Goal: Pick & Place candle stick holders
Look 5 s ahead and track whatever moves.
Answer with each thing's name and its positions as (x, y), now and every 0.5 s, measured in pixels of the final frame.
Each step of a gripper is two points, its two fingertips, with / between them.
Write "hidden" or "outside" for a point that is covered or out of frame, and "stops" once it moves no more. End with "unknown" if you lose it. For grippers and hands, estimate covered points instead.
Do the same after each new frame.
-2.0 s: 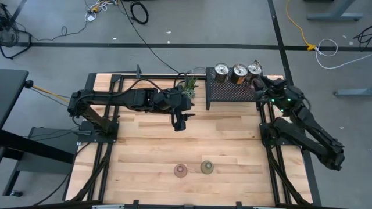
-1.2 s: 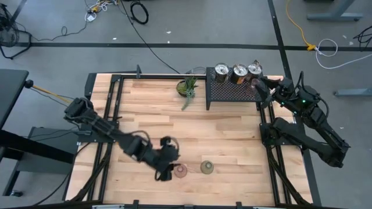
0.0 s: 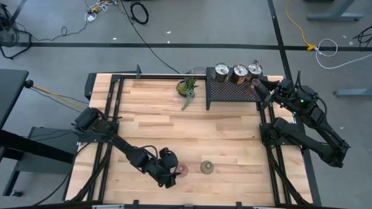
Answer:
pink glass candlestick holder: (181, 171) (182, 169) (184, 162) (188, 140) (191, 128) (193, 125) (190, 126) (189, 125) stops
robot's left gripper: (178, 163)/(181, 173) (182, 165)/(184, 173) (186, 158)/(186, 163) (189, 135)/(189, 140) (192, 123)/(193, 128) (194, 122)/(194, 127) (191, 125)/(191, 130) (191, 118)/(192, 123) stops
robot's right gripper: (254, 86)/(259, 81) (253, 87)/(259, 82) (249, 96)/(252, 89) (243, 112)/(242, 104) (225, 121)/(223, 112) (206, 125)/(205, 115) (190, 131)/(189, 121) (192, 128)/(191, 118) (191, 128)/(190, 118) (191, 130)/(190, 120) (187, 131)/(186, 119)

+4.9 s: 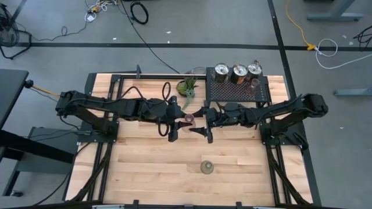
pink glass candlestick holder: (189, 122) (189, 121) (192, 119) (214, 104) (240, 93) (241, 91) (240, 90) stops
robot's right gripper: (189, 130)/(188, 119) (181, 128)/(182, 116) (183, 128)/(184, 117) (203, 106)/(208, 95) (231, 91)/(239, 86) (233, 89)/(241, 85) (230, 86)/(238, 83) (229, 87)/(237, 84) (229, 85)/(240, 82) (232, 84)/(241, 81) (235, 82)/(245, 79)

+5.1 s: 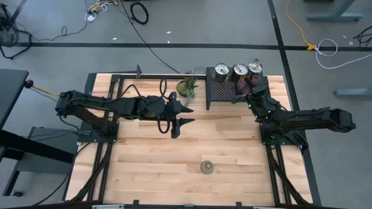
green glass candlestick holder: (207, 167) (207, 167) (207, 167) (207, 167) (207, 167) (207, 167) (205, 168) (205, 166) (211, 136) (218, 101) (221, 91)
robot's left gripper: (194, 111)/(195, 119) (196, 141)/(195, 149) (202, 158)/(201, 166) (202, 158)/(201, 166) (202, 158)/(201, 166) stops
robot's right gripper: (235, 82)/(246, 78) (229, 91)/(238, 83) (221, 129)/(225, 117) (216, 161)/(217, 148) (214, 173)/(214, 161) (210, 177)/(210, 165) (202, 174)/(203, 162) (200, 169)/(201, 165) (208, 134)/(209, 130) (215, 95)/(218, 93) (220, 84)/(223, 82)

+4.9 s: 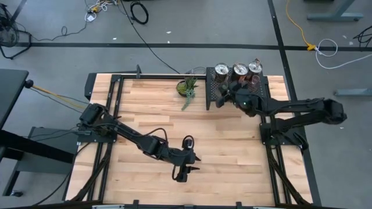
robot's left gripper: (200, 161)/(200, 169) (200, 161)/(200, 169) (200, 161)/(200, 169) (200, 161)/(200, 169) (201, 161)/(200, 169) (199, 137)/(198, 145) (164, 131)/(163, 138) (155, 130)/(155, 137) (155, 136)/(153, 143) (150, 134)/(149, 141) (149, 132)/(147, 139)
robot's right gripper: (219, 86)/(222, 84) (220, 82)/(223, 80) (217, 81)/(223, 78) (217, 78)/(223, 76) (221, 80)/(224, 77) (219, 132)/(218, 127) (228, 121)/(229, 116) (228, 129)/(228, 124) (230, 133)/(229, 128) (235, 123)/(234, 119) (245, 101)/(246, 98)

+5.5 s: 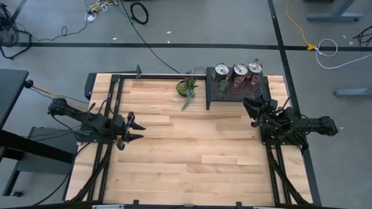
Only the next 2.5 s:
robot's left gripper: (146, 130)/(144, 136) (147, 121)/(146, 127) (145, 115)/(145, 121) (146, 127)/(144, 134) stops
robot's right gripper: (243, 101)/(244, 98) (233, 126)/(233, 121) stops

